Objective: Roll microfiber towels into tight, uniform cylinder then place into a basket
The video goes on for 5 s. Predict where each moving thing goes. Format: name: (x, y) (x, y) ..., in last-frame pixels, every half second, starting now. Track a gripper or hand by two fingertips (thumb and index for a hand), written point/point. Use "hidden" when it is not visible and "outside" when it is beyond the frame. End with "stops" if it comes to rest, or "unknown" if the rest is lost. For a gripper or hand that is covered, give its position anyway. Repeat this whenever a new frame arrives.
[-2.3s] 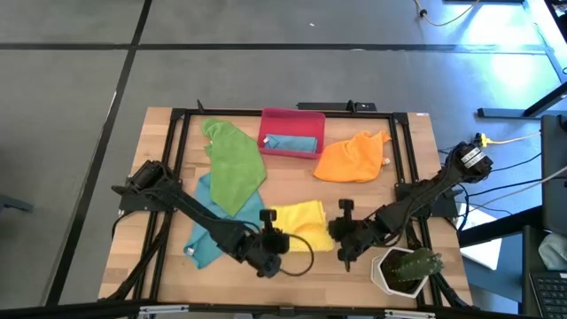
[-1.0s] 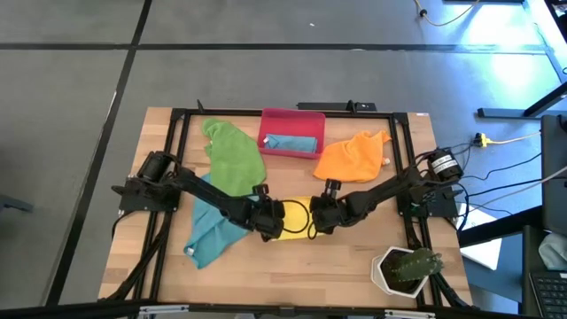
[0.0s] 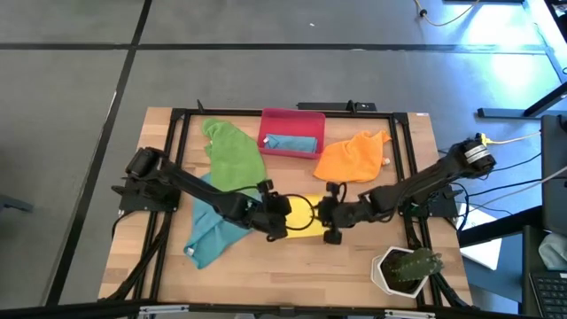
robot's left gripper: (287, 199)/(289, 206) (285, 203)/(287, 210) (282, 201)/(284, 208) (282, 196)/(284, 203) (285, 209)/(286, 217) (289, 224)/(289, 234) (285, 226)/(281, 239) (284, 223)/(277, 233) (283, 219)/(277, 226) (281, 222)/(279, 225) (280, 224)/(280, 224)
robot's right gripper: (311, 216)/(311, 209) (315, 209)/(316, 204) (320, 200)/(321, 196) (322, 194)/(323, 190) (325, 204)/(325, 199) (332, 234)/(328, 223) (331, 234)/(327, 221) (330, 232)/(327, 220) (330, 232)/(327, 219) (327, 234)/(324, 221) (329, 229)/(325, 218)

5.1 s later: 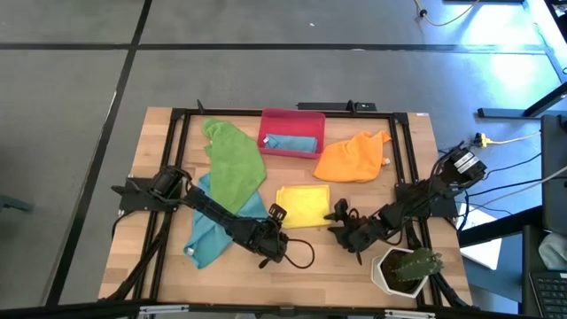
yellow microfiber towel: (303, 206) (303, 206) (303, 206) (304, 218) (307, 233) (307, 236) (304, 229) (300, 223) (299, 229) (298, 231) (295, 219)
robot's left gripper: (280, 225)/(280, 225) (280, 225)/(280, 225) (281, 225)/(281, 225) (279, 241)/(279, 241) (280, 256)/(280, 256) (282, 257)/(282, 257) (276, 249)/(276, 249) (279, 240)/(279, 240) (278, 241)/(278, 241) (274, 251)/(274, 251) (269, 233)/(269, 233)
robot's right gripper: (328, 227)/(325, 216) (327, 220)/(325, 213) (328, 217)/(328, 217) (328, 239)/(328, 238) (332, 252)/(332, 252) (331, 251)/(331, 251) (325, 240)/(325, 240) (326, 228)/(326, 227) (325, 228)/(325, 227) (322, 246)/(322, 245) (320, 225)/(320, 225)

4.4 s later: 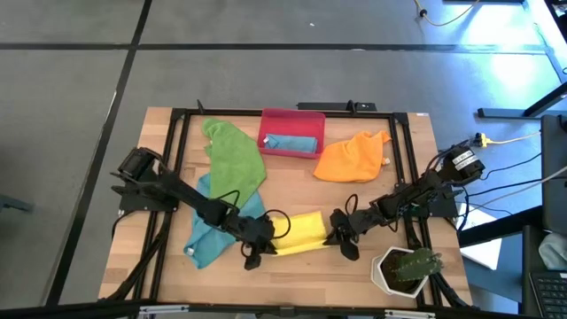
yellow microfiber towel: (299, 234) (296, 221) (294, 213) (294, 213) (294, 211) (293, 210) (294, 209) (294, 208) (295, 217) (299, 226) (302, 226)
robot's left gripper: (276, 253)/(276, 253) (269, 236)/(269, 236) (270, 233)/(270, 235) (274, 221)/(274, 230) (289, 234)/(288, 243) (295, 222)/(294, 231) (292, 216)/(291, 224) (290, 221)/(289, 224) (290, 225)/(290, 225) (295, 240)/(295, 240) (300, 238)/(300, 238)
robot's right gripper: (324, 245)/(324, 245) (320, 227)/(320, 227) (318, 224)/(319, 223) (319, 224)/(319, 223) (318, 222)/(318, 222) (318, 223)/(318, 222) (318, 223)/(318, 222) (318, 222)/(318, 219) (321, 223)/(320, 219) (326, 238)/(324, 233) (326, 247)/(323, 236)

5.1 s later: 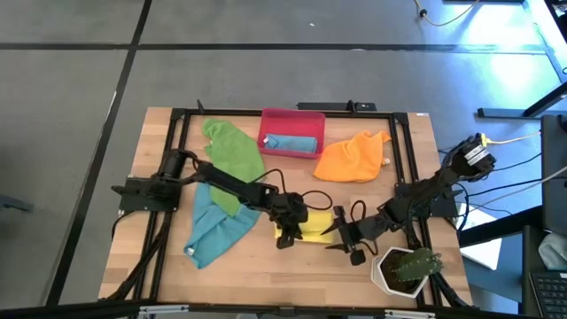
robot's left gripper: (302, 238)/(302, 238) (298, 236)/(298, 236) (298, 238)/(298, 238) (296, 237)/(295, 240) (298, 229)/(297, 234) (293, 237)/(291, 242) (300, 230)/(297, 239) (295, 220)/(292, 231) (293, 223)/(291, 230) (292, 227)/(292, 228) (300, 237)/(300, 237)
robot's right gripper: (326, 249)/(321, 236) (315, 242)/(313, 230) (315, 233)/(315, 229) (314, 233)/(314, 232) (314, 231)/(314, 231) (313, 229)/(313, 228) (313, 227)/(313, 226) (313, 227)/(313, 227) (311, 227)/(311, 223) (316, 223)/(315, 218) (318, 239)/(316, 234)

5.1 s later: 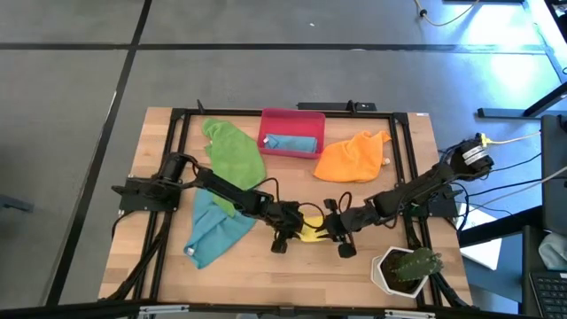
robot's left gripper: (300, 238)/(300, 238) (299, 239)/(299, 239) (301, 239)/(301, 239) (301, 238)/(301, 238) (300, 237)/(299, 241) (296, 220)/(294, 228) (294, 230)/(291, 239) (293, 225)/(290, 234) (294, 218)/(291, 226) (291, 222)/(291, 223) (291, 224)/(291, 224)
robot's right gripper: (317, 238)/(316, 233) (315, 238)/(313, 233) (317, 255)/(312, 241) (311, 243)/(309, 233) (310, 237)/(309, 235) (309, 238)/(309, 236) (307, 233)/(307, 231) (305, 231)/(306, 230) (305, 231)/(305, 230) (305, 231)/(305, 227) (311, 221)/(309, 211)

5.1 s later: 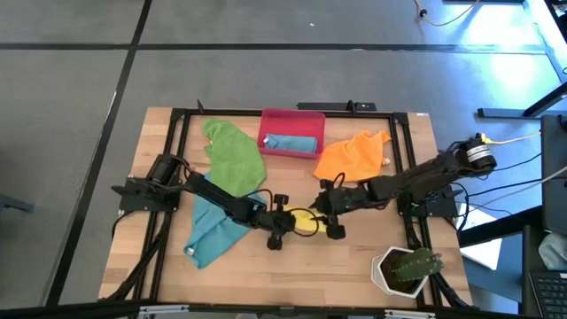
yellow microfiber towel: (299, 219) (299, 217) (299, 217) (299, 216) (299, 214) (301, 206) (303, 189) (300, 144) (295, 127) (292, 129) (291, 135)
hand on the right: outside outside outside outside outside outside outside outside (346, 317)/(350, 313) (341, 317)/(345, 310) (337, 315)/(339, 306)
robot's left gripper: (291, 224)/(291, 224) (292, 225)/(292, 225) (292, 224)/(292, 225) (291, 213)/(290, 220) (287, 210)/(285, 219) (286, 209)/(284, 216) (288, 192)/(287, 193) (284, 145)/(284, 145) (277, 124)/(277, 124) (273, 121)/(273, 121) (272, 133)/(272, 134)
robot's right gripper: (311, 220)/(309, 210) (311, 231)/(309, 221) (312, 226)/(310, 217) (314, 221)/(314, 217) (315, 218)/(315, 216) (315, 218)/(315, 216) (317, 196)/(317, 194) (315, 150)/(316, 148) (309, 129)/(310, 127) (303, 125)/(304, 123) (304, 138)/(304, 136)

